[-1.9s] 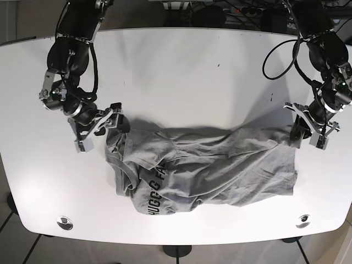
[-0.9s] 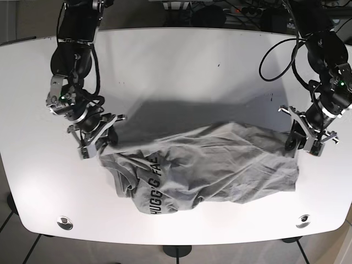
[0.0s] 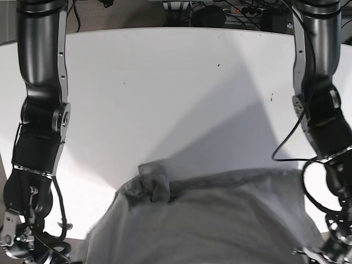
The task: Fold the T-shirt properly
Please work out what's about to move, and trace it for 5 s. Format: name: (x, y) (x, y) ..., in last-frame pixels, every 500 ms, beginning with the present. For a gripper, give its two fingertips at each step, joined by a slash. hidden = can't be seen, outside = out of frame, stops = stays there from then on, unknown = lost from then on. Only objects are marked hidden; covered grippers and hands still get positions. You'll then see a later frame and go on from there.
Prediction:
gray printed T-shirt: (205, 220) (207, 191) (195, 150) (193, 129) (183, 162) (185, 220) (194, 183) (208, 171) (212, 165) (199, 151) (185, 141)
robot's left gripper: outside (313, 205)/(311, 204) (287, 95)/(286, 95) (290, 81)/(288, 80) (273, 205)/(272, 205) outside (305, 201)/(304, 200) (297, 118)/(296, 118) (307, 116)/(306, 115) (308, 113)/(307, 113) (279, 149)/(277, 148)
robot's right gripper: outside (83, 200)/(82, 201) (86, 95)/(85, 95) (91, 77)/(90, 77) (82, 176)/(81, 176) outside (59, 185)/(58, 185) (129, 136)/(107, 137) (149, 164)/(131, 158) (131, 154)/(130, 154) (88, 137)/(87, 137)

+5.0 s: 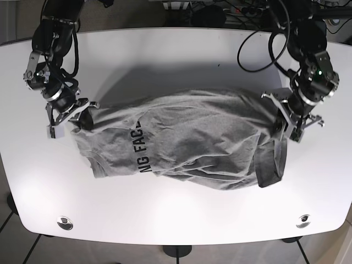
gray printed T-shirt: (186, 137) (179, 189) (183, 213) (215, 159) (220, 157) (215, 156) (202, 155) (189, 153) (186, 158) (188, 166) (190, 166)
robot's left gripper: (280, 140)/(279, 139) (262, 238)/(261, 238) outside (289, 131)/(288, 131) (305, 102)/(304, 102) (305, 102)/(304, 102) (299, 111)/(297, 111) (265, 164)/(263, 163) (263, 261)/(262, 261) outside (294, 135)/(292, 135)
robot's right gripper: (88, 131)/(88, 131) (87, 221)/(86, 221) (42, 256)/(41, 256) (80, 132)/(79, 132) (127, 133)/(109, 131) (166, 144)/(153, 142) (114, 116)/(113, 116) (91, 131)/(90, 131) (93, 232)/(92, 231) (81, 257)/(80, 257) (82, 122)/(81, 122)

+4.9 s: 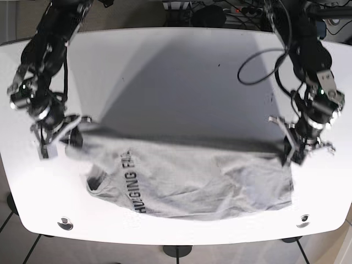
gray printed T-shirt: (190, 173) (193, 136) (195, 117) (196, 114) (196, 114) (196, 114) (196, 114) (196, 114) (190, 152) (184, 190) (179, 248)
robot's left gripper: (291, 164)/(290, 163) (294, 83)/(293, 82) (311, 76)/(293, 70) (317, 86)/(299, 79) (324, 104)/(305, 99) (327, 106)/(308, 102) (326, 138)/(304, 144) (292, 151)/(290, 152) (307, 153)/(306, 153) (305, 255)/(304, 255) outside/(315, 263)
robot's right gripper: (79, 146)/(78, 146) (87, 74)/(86, 74) (97, 67)/(75, 65) (88, 115)/(68, 110) (99, 159)/(81, 151) (100, 159)/(99, 158) (101, 156)/(100, 155) (100, 156)/(99, 155) (91, 155)/(89, 154) (66, 245)/(65, 245) (47, 253)/(46, 252)

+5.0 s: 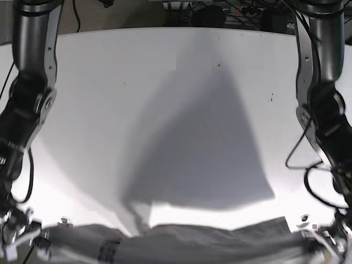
gray printed T-shirt: (179, 248) (181, 154) (184, 118) (187, 101) (188, 98) (188, 98) (193, 94) (197, 92) stops
robot's left gripper: outside/(315, 263) (297, 132)/(296, 132) (307, 95)/(306, 94) (322, 76)/(303, 72) (335, 82)/(317, 79) (309, 69)/(303, 68) (308, 44)/(301, 44) (323, 81)/(311, 79) (323, 122)/(304, 117) (332, 136)/(312, 139) (319, 141)/(300, 145)
robot's right gripper: (47, 253)/(46, 252) (75, 112)/(73, 111) (75, 72)/(74, 72) (88, 46)/(76, 46) (79, 46)/(63, 50) (95, 46)/(92, 47) (82, 55)/(79, 56) (85, 80)/(81, 81) (106, 148)/(88, 150) (113, 142)/(112, 142) (114, 142)/(113, 142)

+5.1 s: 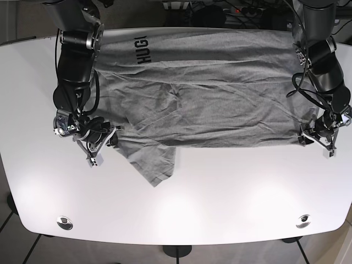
gray printed T-shirt: (198, 92) (202, 103) (202, 86) (195, 74) (196, 73) (196, 72) (197, 73) (196, 82) (196, 92) (194, 98) (190, 99)
robot's left gripper: (315, 141)/(303, 144) (318, 153)/(317, 153) (327, 119)/(326, 119) (323, 89)/(313, 89) (319, 98)/(300, 95) (308, 84)/(297, 84) (308, 83)/(297, 82) (309, 84)/(298, 83) (309, 83)/(298, 83) (301, 114)/(286, 112) (314, 103)/(297, 109)
robot's right gripper: (114, 142)/(113, 142) (106, 157)/(105, 158) (93, 119)/(92, 119) (93, 81)/(83, 84) (115, 110)/(94, 116) (135, 115)/(131, 116) (105, 93)/(104, 93) (98, 83)/(77, 85) (112, 76)/(105, 77) (98, 112)/(91, 113) (95, 109)/(88, 110)

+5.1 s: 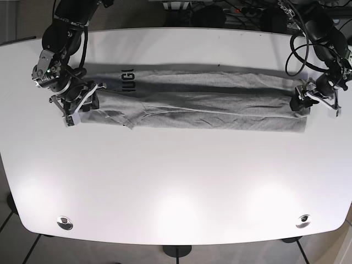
gray printed T-shirt: (190, 100) (178, 101) (166, 102) (162, 102) (160, 101) (159, 101) (155, 110) (158, 111) (163, 111) (166, 111) (167, 112)
robot's left gripper: (311, 104)/(294, 110) (303, 113)/(300, 114) (237, 122)/(235, 121) (207, 118)/(189, 115) (227, 136)/(215, 131) (246, 112)/(244, 112) (228, 110)/(226, 110) (198, 110)/(196, 110) (200, 111)/(198, 110) (282, 111)/(280, 111) (185, 94)/(183, 92)
robot's right gripper: (95, 108)/(88, 110) (97, 99)/(93, 99) (101, 99)/(98, 99) (101, 99)/(98, 99) (92, 113)/(84, 114) (78, 100)/(66, 94) (86, 118)/(83, 118) (170, 120)/(166, 122) (189, 118)/(166, 130) (178, 107)/(157, 116) (137, 149)/(134, 149)

